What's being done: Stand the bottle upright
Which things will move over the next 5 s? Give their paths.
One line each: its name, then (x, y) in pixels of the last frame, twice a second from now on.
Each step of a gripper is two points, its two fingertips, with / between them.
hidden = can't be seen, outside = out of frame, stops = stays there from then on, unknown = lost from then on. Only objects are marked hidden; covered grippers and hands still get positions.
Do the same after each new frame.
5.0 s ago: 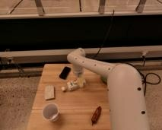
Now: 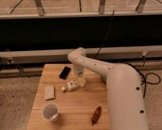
small plastic bottle with white cap: (74, 85) (74, 85) (74, 85) (74, 85) (74, 85) (75, 85) (75, 84) (79, 83) (83, 84) (86, 86) (89, 86)
robot's right gripper: (81, 85)/(75, 74) (81, 84)/(75, 74) (81, 84)/(75, 73) (78, 87)/(71, 76) (75, 90)/(68, 79) (74, 88)/(70, 82) (73, 85)/(72, 84) (76, 83)/(76, 82) (80, 84)/(79, 83) (82, 86)/(82, 85) (85, 85)/(85, 84)

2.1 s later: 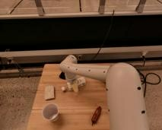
small plastic bottle with white cap: (74, 85) (75, 84) (75, 84) (79, 83) (83, 85) (86, 86) (90, 86) (94, 87) (96, 85) (97, 83) (99, 83)
robot's right gripper: (75, 90)/(67, 79) (74, 88)/(70, 82) (73, 84)/(73, 83) (77, 83)/(77, 82) (81, 84)/(80, 84) (83, 85)/(83, 84) (86, 85)/(85, 84) (91, 86)/(91, 85) (93, 82)/(93, 81) (94, 81)/(94, 80) (96, 80)/(96, 79)

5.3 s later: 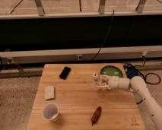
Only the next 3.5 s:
small plastic bottle with white cap: (99, 82) (100, 83) (100, 85) (101, 86) (102, 86) (103, 86) stops
robot's right gripper: (97, 79)/(97, 78) (98, 80)/(99, 79) (98, 82)/(98, 81) (100, 82)/(100, 81) (99, 86)/(103, 78) (99, 90)/(106, 76) (100, 90)/(107, 77) (102, 90)/(109, 77)

